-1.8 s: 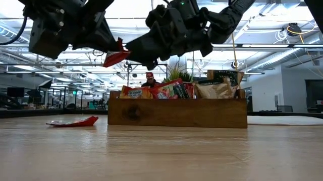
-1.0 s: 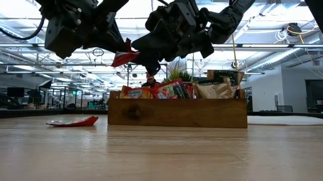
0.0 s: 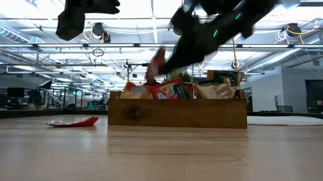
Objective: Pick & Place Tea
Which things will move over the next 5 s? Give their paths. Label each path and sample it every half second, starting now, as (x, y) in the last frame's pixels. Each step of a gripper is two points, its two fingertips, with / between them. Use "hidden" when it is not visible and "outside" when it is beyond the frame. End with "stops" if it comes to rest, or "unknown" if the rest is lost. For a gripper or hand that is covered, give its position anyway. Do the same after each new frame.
red tea packet with black label: (156, 66) (171, 64) (174, 58) (175, 83) (173, 84) (171, 92) (172, 91) (173, 95) hidden hidden (166, 92)
wooden box of tea packets: (178, 111) (182, 111) (182, 111) (182, 111) (182, 111) (182, 111) (182, 111) (182, 111) (177, 111) (171, 111) (170, 111)
robot's left gripper: (120, 7)/(120, 13) (116, 22)/(117, 25) (109, 38)/(110, 40) (110, 32)/(111, 33) (110, 31)/(111, 32) (110, 32)/(111, 32) (109, 36)/(111, 37) (104, 53)/(106, 54) stops
robot's right gripper: (157, 74)/(157, 74) (172, 73)/(172, 73) (177, 66)/(177, 66) (181, 92)/(181, 92) (182, 95)/(181, 95) (171, 78)/(173, 76) (161, 57)/(161, 57) (174, 103)/(174, 103) (175, 112)/(175, 112) (175, 108)/(175, 108) (167, 103)/(167, 103)

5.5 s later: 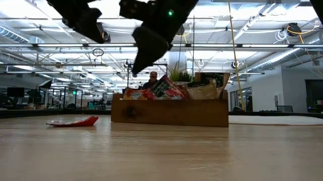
red tea packet with barcode: (73, 123) (73, 123) (73, 123) (81, 111) (103, 78) (160, 83) (166, 95) stops
robot's left gripper: (103, 43)/(105, 44) (98, 28)/(100, 28) (98, 29)/(100, 28) (98, 29)/(100, 29) (98, 30)/(99, 30) (97, 30)/(99, 30) (97, 30)/(98, 30) (97, 31)/(98, 31) (97, 32)/(98, 31) (97, 32)/(98, 31) (86, 23)/(86, 21)
robot's right gripper: (135, 74)/(135, 74) (87, 75)/(91, 73) (85, 127)/(88, 115) (92, 125)/(93, 124) (113, 70)/(113, 70) (163, 73)/(163, 73) (172, 96)/(172, 96) (167, 91)/(168, 92) (162, 83)/(165, 85) (162, 71)/(164, 72) (188, 32)/(188, 32)

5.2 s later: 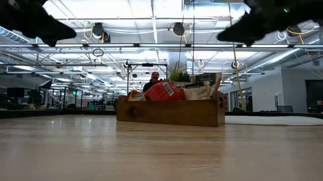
robot's left gripper: (79, 33)/(77, 31) (67, 30)/(64, 28) (65, 39)/(61, 36) (72, 46)/(70, 44) stops
robot's right gripper: (213, 35)/(213, 36) (243, 36)/(242, 36) (251, 32)/(251, 32) (256, 36)/(256, 36) stops

